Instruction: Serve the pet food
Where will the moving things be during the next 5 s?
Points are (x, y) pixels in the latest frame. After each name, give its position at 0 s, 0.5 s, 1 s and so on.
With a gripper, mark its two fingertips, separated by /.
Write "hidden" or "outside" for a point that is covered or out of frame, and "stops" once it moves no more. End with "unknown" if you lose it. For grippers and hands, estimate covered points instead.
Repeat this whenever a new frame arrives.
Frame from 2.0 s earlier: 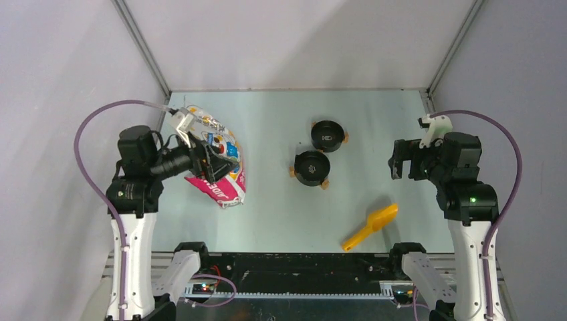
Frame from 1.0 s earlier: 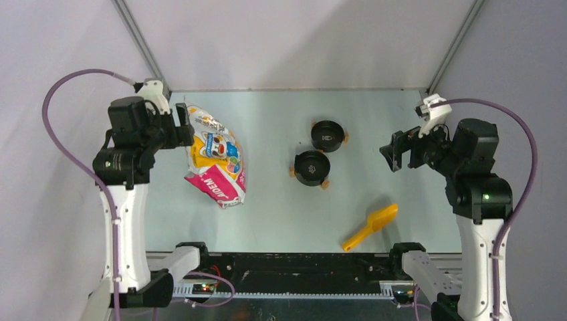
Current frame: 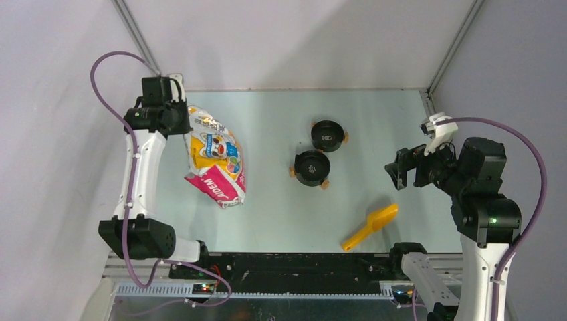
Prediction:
robot's left gripper: (185, 128)/(186, 128) (170, 130)/(185, 130) (171, 134)/(176, 133) (178, 129)/(182, 128) (181, 128)/(186, 127) (183, 130)/(188, 129) (180, 129)/(183, 129) (178, 96)/(186, 95) (183, 122)/(192, 121) (167, 122)/(178, 121) (178, 126)/(185, 124)
robot's right gripper: (387, 164)/(414, 153) (384, 164)/(411, 153) (383, 166)/(410, 156) (383, 167)/(409, 157) (382, 170)/(408, 161) (381, 171)/(407, 162) (380, 172)/(405, 163) (380, 172)/(404, 164) (379, 174)/(404, 166) stops

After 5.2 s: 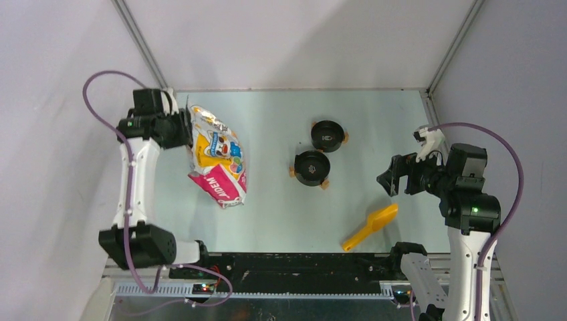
colorful pet food bag: (217, 158) (217, 157) (218, 158) (218, 158) (226, 156) (226, 157) (227, 157) (226, 155) (243, 161) (248, 162) (244, 157)
robot's left gripper: (182, 143)/(193, 141) (192, 171)/(203, 167) (178, 144)/(190, 141) (190, 137)/(190, 137) (210, 130)/(210, 130) (207, 133)/(207, 133) (210, 133)/(210, 133) (198, 128)/(198, 128) (184, 123)/(194, 123) (220, 106)/(235, 114) (237, 112)/(243, 115)
robot's right gripper: (378, 177)/(402, 170) (376, 175)/(400, 169) (375, 174)/(397, 168) (349, 140)/(368, 130) (249, 125)/(267, 109) (213, 121)/(233, 114) (221, 120)/(235, 115) (232, 117)/(232, 117) (264, 134)/(264, 134) (257, 119)/(262, 115) (264, 123)/(271, 118)

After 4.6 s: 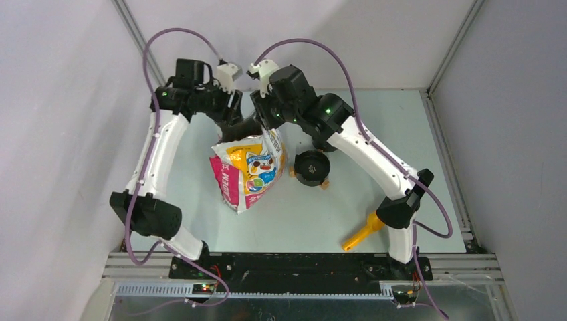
yellow plastic scoop: (373, 225) (373, 225) (373, 225) (373, 225) (373, 225) (373, 225) (373, 225) (373, 226) (368, 227) (356, 215) (336, 164)
robot's left gripper: (229, 111)/(242, 119) (232, 107)/(233, 108) (227, 103)/(241, 105) (220, 131)/(238, 149) (289, 158)/(295, 180) (353, 198)/(358, 216) (381, 205)/(388, 221) (374, 207)/(381, 221) (371, 217)/(371, 217) (359, 207)/(359, 207) (341, 154)/(341, 154)
robot's right gripper: (258, 118)/(264, 114) (268, 127)/(275, 121) (322, 133)/(339, 123) (382, 179)/(401, 174) (394, 179)/(416, 177) (422, 152)/(450, 159) (427, 142)/(450, 153) (424, 144)/(447, 154) (423, 144)/(446, 154) (421, 146)/(446, 154) (422, 135)/(445, 142)

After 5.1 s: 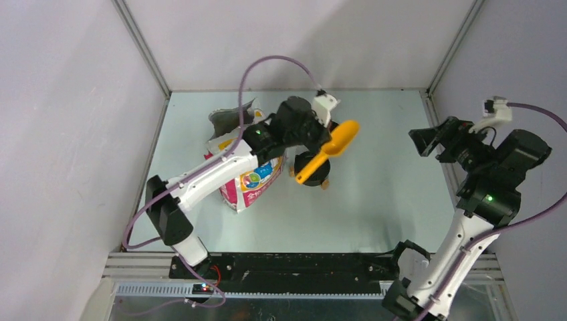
yellow plastic scoop: (330, 148) (285, 106) (266, 92) (264, 95) (266, 106) (281, 128) (302, 155) (303, 163) (314, 170) (315, 152) (318, 136)
robot's left gripper: (331, 138)/(331, 138) (271, 93)/(271, 93) (259, 87)/(259, 87) (256, 94)/(256, 94) (251, 98)/(251, 98) (224, 113)/(237, 114) (230, 138)/(242, 163) (295, 153)/(295, 168) (302, 152)/(302, 153) (294, 142)/(294, 142) (304, 131)/(304, 131)
robot's right gripper: (412, 131)/(435, 132) (352, 120)/(371, 108) (283, 113)/(302, 106) (256, 120)/(273, 113) (253, 128)/(262, 123) (276, 140)/(280, 136) (318, 176)/(320, 171) (315, 185)/(317, 180) (321, 187)/(323, 181) (348, 156)/(359, 144) (364, 118)/(372, 119)

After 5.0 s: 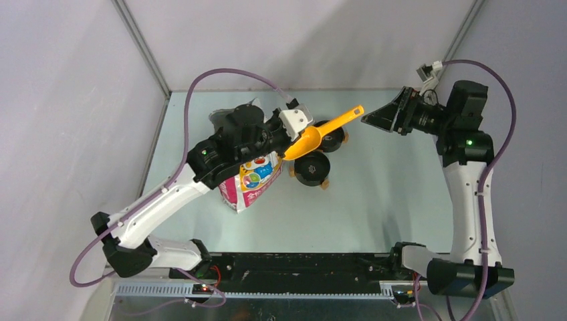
yellow plastic scoop: (318, 136) (333, 127) (341, 127) (342, 130) (348, 133) (370, 148) (380, 151) (376, 152) (340, 123) (290, 96) (268, 110)
robot's left gripper: (304, 130)/(304, 130) (323, 122)/(323, 122) (333, 124)/(333, 124) (333, 124)/(333, 124) (330, 122)/(336, 132) (226, 85)/(252, 99) (202, 119)/(225, 126) (213, 130)/(215, 131) (220, 125)/(220, 125) (233, 122)/(233, 122) (241, 119)/(241, 119)
robot's right gripper: (362, 118)/(371, 120) (346, 112)/(355, 113) (349, 109)/(354, 111) (351, 111)/(355, 113) (356, 112)/(358, 113) (372, 137)/(377, 135) (378, 141)/(383, 137) (375, 142)/(380, 138) (348, 120)/(352, 116) (287, 80)/(291, 76) (264, 103)/(267, 98)

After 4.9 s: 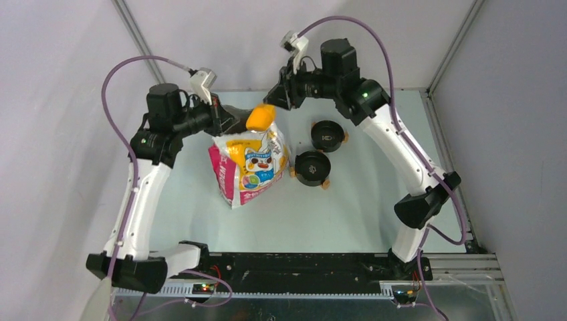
colorful pet food bag: (249, 155) (251, 158) (254, 162) (257, 165) (259, 167) (258, 165) stops
yellow plastic scoop: (268, 109) (272, 122) (282, 133) (292, 143) (295, 146) (282, 141) (275, 143) (274, 146) (273, 141) (277, 132) (281, 125)
robot's left gripper: (239, 118)/(239, 118) (222, 107)/(239, 111) (225, 111)/(240, 115) (225, 115)/(243, 123) (238, 127)/(244, 130) (251, 134)/(251, 134) (252, 134)/(252, 134) (250, 132)/(250, 132) (246, 131)/(246, 131) (244, 131)/(244, 131) (241, 131)/(241, 131)
robot's right gripper: (265, 99)/(268, 95) (266, 118)/(269, 113) (276, 129)/(278, 123) (288, 142)/(291, 136) (291, 144)/(294, 138) (274, 134)/(278, 130) (268, 137)/(272, 132) (261, 147)/(265, 143) (262, 143)/(266, 142) (281, 117)/(284, 119) (298, 100)/(300, 103)

